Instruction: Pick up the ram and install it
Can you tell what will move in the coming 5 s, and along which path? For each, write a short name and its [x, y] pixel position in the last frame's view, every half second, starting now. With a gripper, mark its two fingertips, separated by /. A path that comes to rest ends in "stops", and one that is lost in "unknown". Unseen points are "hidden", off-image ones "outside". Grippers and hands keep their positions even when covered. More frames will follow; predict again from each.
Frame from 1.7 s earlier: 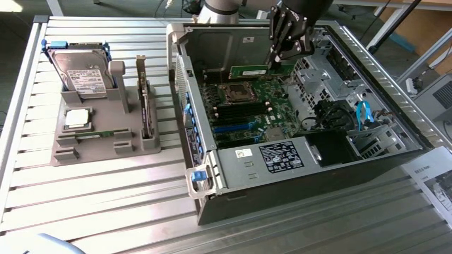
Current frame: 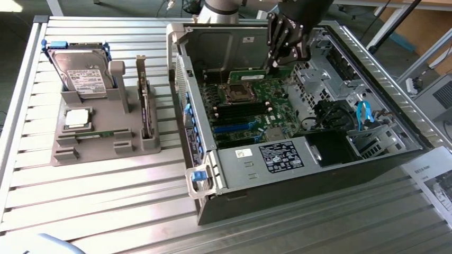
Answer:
green RAM stick: [259, 75] [258, 78] [257, 81] [256, 84] [255, 87] [254, 89] [254, 91] [254, 94] [253, 96] [252, 97] [252, 99]
gripper: [271, 71]/[271, 72] [269, 74]/[270, 75] [268, 77]/[268, 78] [267, 80]/[267, 81] [266, 83]/[266, 83] [265, 85]/[265, 86] [264, 88]/[264, 88] [263, 90]/[263, 91] [262, 92]/[263, 93] [262, 94]/[262, 95] [261, 96]/[261, 97]

